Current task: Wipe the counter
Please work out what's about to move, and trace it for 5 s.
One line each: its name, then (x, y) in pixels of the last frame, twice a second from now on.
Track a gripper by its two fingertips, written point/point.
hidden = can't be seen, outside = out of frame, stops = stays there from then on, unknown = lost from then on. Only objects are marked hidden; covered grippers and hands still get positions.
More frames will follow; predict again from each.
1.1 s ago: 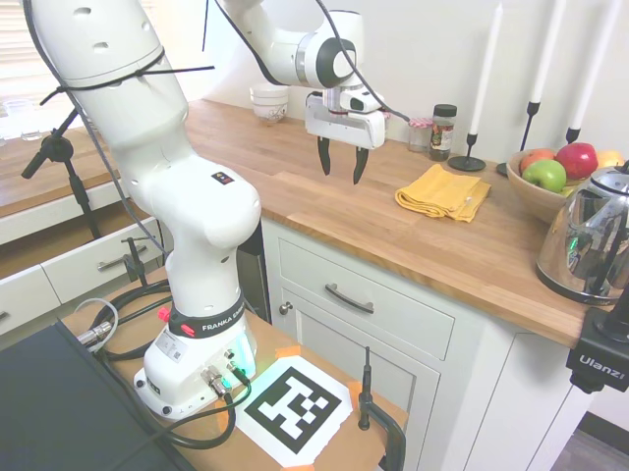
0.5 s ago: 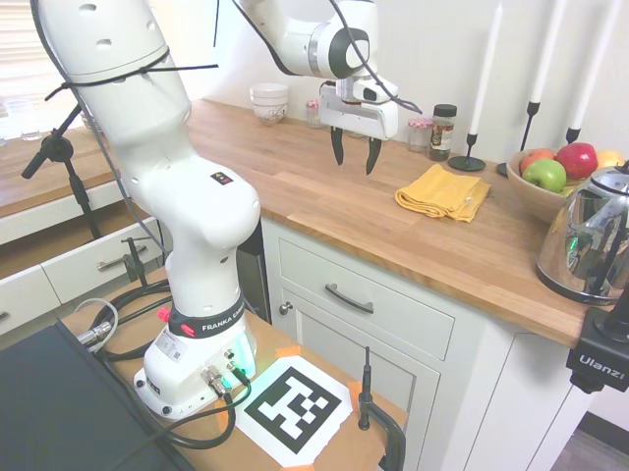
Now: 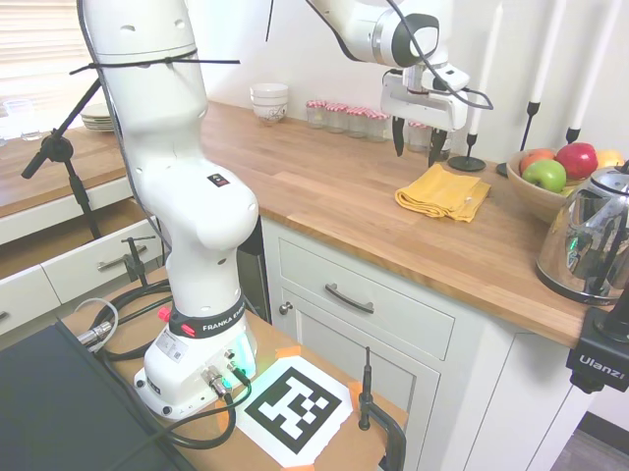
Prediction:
yellow cloth: (443, 193) (443, 193) (443, 193) (443, 193) (443, 193) (443, 193) (440, 190) (435, 187) (409, 179) (360, 166) (328, 162)
gripper: (336, 243)/(312, 235) (368, 251)/(344, 242) (370, 268)/(346, 258) (371, 281)/(348, 269) (372, 282)/(349, 270) (365, 279)/(348, 270) (356, 274)/(351, 272) (353, 273)/(352, 272) (328, 261)/(327, 260) (280, 248)/(278, 248) (250, 245)/(249, 245)

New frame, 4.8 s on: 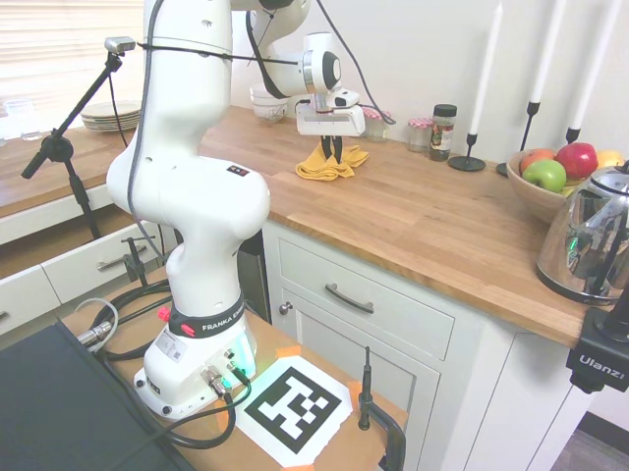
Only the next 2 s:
yellow cloth: (330, 162) (328, 163) (382, 173) (424, 186) (442, 193)
gripper: (256, 245)/(255, 245) (253, 246)/(252, 245) (305, 255)/(303, 255) (342, 269)/(341, 268) (356, 276)/(354, 275)

